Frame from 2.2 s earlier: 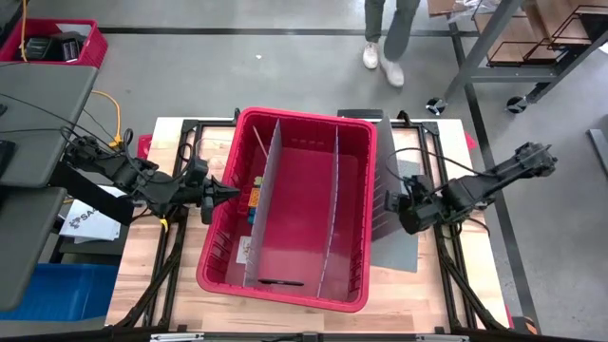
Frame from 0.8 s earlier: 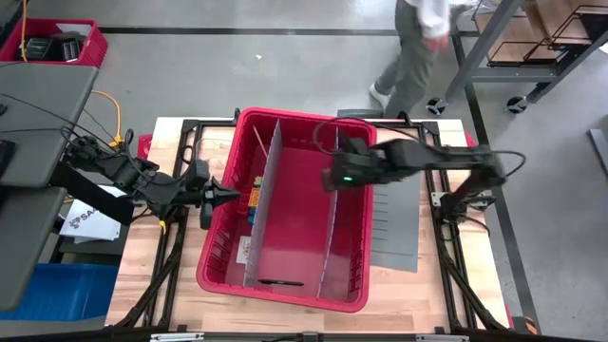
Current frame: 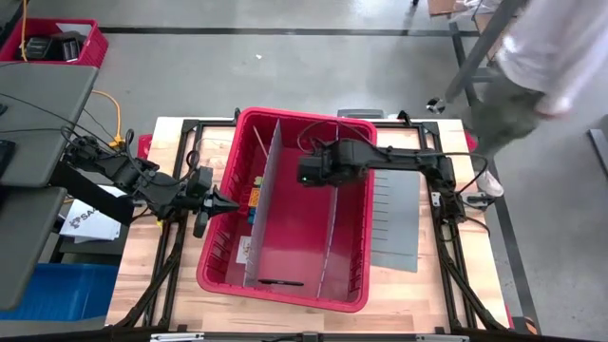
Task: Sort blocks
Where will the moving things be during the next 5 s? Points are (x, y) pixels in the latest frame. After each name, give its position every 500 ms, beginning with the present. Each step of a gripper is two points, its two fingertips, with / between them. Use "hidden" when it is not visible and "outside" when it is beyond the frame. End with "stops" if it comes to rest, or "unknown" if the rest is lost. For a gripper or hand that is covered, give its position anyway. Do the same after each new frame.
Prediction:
gray slotted divider: (332, 212) (332, 212) (332, 212) (330, 211) (330, 201) (354, 180) (390, 161) (435, 187) (422, 200) (401, 211) (386, 219)
robot's left gripper: (239, 208)/(239, 208) (240, 207)/(240, 207) (240, 207)/(240, 207) (240, 207)/(240, 207) (240, 205)/(240, 205) (241, 203)/(241, 203) (241, 203)/(241, 203) (243, 196)/(243, 196) (244, 193)/(244, 193) (244, 197)/(244, 197) (243, 203)/(243, 203)
robot's right gripper: (324, 179)/(337, 178) (329, 183)/(342, 182) (327, 191)/(339, 189) (332, 190)/(332, 189) (325, 172)/(325, 172) (358, 155)/(358, 155) (390, 135)/(390, 135) (439, 151)/(439, 151) (407, 176)/(407, 176) (382, 186)/(383, 186) (399, 183)/(411, 181)

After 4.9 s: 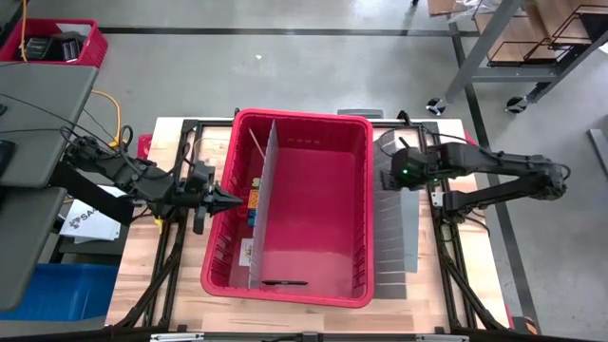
gray slotted divider: (386, 219) (388, 221) (390, 223) (390, 223) (390, 223) (392, 226) stops
gray slotted divider: (263, 206) (263, 206) (263, 206) (263, 206) (260, 206) (258, 201) (266, 190) (289, 174) (318, 160) (367, 163) (380, 188)
thin wooden stick: (258, 147) (258, 147) (258, 147) (258, 147) (258, 147) hidden hidden hidden hidden (276, 151) (276, 151)
robot's left gripper: (243, 204)/(243, 204) (252, 186)/(252, 187) (244, 167)/(254, 177) (256, 172)/(269, 179) (255, 181)/(265, 188) (266, 181)/(267, 181) (264, 168)/(264, 169) (265, 159)/(265, 159) (310, 149)/(310, 149) (362, 137)/(362, 137) (381, 163)/(381, 163)
robot's right gripper: (386, 186)/(396, 186) (400, 154)/(412, 154) (394, 148)/(404, 147) (395, 146)/(405, 144) (394, 146)/(405, 145) (394, 147)/(404, 145) (393, 147)/(404, 146) (384, 148)/(393, 146) (396, 145)/(400, 140) (457, 105)/(454, 96) (469, 96)/(468, 86)

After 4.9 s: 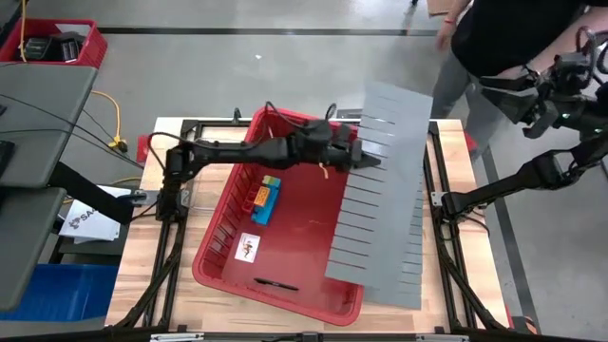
gray slotted divider: (380, 186) (382, 191) (387, 194) (399, 224) (402, 230) stops
orange block: (262, 196) (262, 196) (262, 196) (262, 196) hidden (262, 196) hidden hidden (285, 204) hidden (281, 213)
large blue block: (263, 206) (263, 206) (263, 206) (263, 206) (263, 206) (263, 206) (261, 207) (267, 213) (277, 220) stops
flat blue block: (269, 205) (269, 205) (269, 205) (269, 205) (269, 205) (269, 205) (267, 207) (279, 211) (299, 215) stops
red block: (251, 199) (251, 199) (251, 199) (251, 199) (251, 199) (251, 199) (249, 199) (250, 206) (256, 215) stops
thin wooden stick: (276, 151) (276, 151) (276, 151) (276, 151) (276, 151) (276, 151) (273, 150) (271, 157) (271, 168) stops
robot's left gripper: (379, 161)/(379, 161) (381, 166)/(384, 165) (376, 176)/(382, 174) (370, 165)/(374, 163) (280, 176)/(284, 187) (259, 184)/(267, 193) (261, 187)/(261, 187) (256, 196)/(256, 196) (277, 198)/(277, 199) (275, 200)/(284, 210) (274, 206)/(287, 216)
robot's right gripper: (476, 93)/(473, 83) (453, 100)/(454, 90) (454, 100)/(454, 90) (454, 100)/(455, 90) (421, 123)/(426, 112) (378, 142)/(385, 130) (367, 150)/(372, 143) (369, 153)/(369, 153) (368, 153)/(368, 153) (367, 151)/(370, 145) (366, 154)/(373, 143)

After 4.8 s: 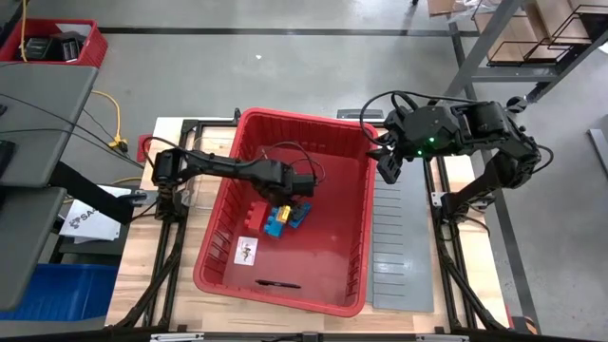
orange block: (282, 213) (280, 212) (279, 211) (265, 206) (205, 179) (200, 181) (208, 191) stops
robot's left gripper: (275, 201)/(288, 212) (276, 211)/(289, 221) (281, 213)/(287, 218) (280, 203)/(285, 208) (218, 151)/(226, 153) (197, 179)/(205, 179) (200, 171)/(223, 171) (245, 142)/(262, 153) (276, 196)/(288, 216) (278, 210)/(290, 228) (275, 213)/(290, 228)

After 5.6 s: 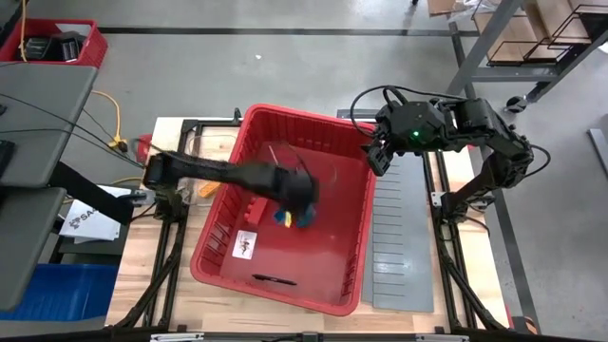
large blue block: (284, 213) (222, 178) (209, 173) (220, 178) stops
flat blue block: (305, 213) (305, 213) (305, 213) (305, 213) (305, 213) (305, 213) (305, 213) (298, 211) (261, 193) (225, 175) (217, 170)
robot's left gripper: (296, 201)/(301, 207) (212, 128)/(220, 130) (207, 169)/(216, 168) (212, 147)/(230, 145) (267, 154)/(284, 163) (294, 195)/(310, 205) (298, 210)/(313, 220) (304, 214)/(309, 217) (267, 153)/(273, 156) (200, 149)/(207, 150) (204, 164)/(223, 166)

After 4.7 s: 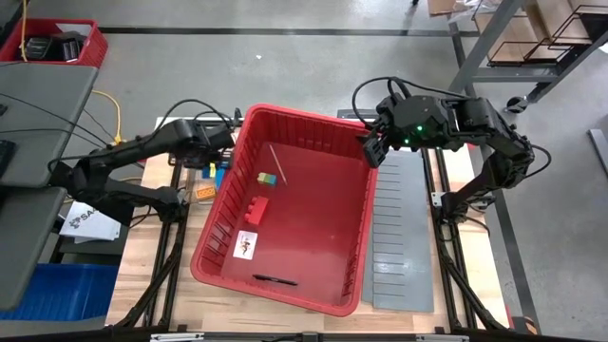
flat blue block: (210, 168) (222, 172) stops
red block: (256, 210) (259, 210) (259, 210) (259, 210) (259, 210) (261, 212) (269, 217) (278, 222) (283, 225) (288, 228) (291, 230)
robot's left gripper: (201, 164)/(211, 165) (215, 144)/(233, 145) (264, 178)/(280, 188) (260, 193)/(274, 205) (259, 200)/(268, 216) (257, 214)/(267, 229) (277, 205)/(290, 219) (267, 209)/(282, 220) (280, 211)/(296, 219) (282, 222)/(298, 227) (285, 224)/(302, 229)

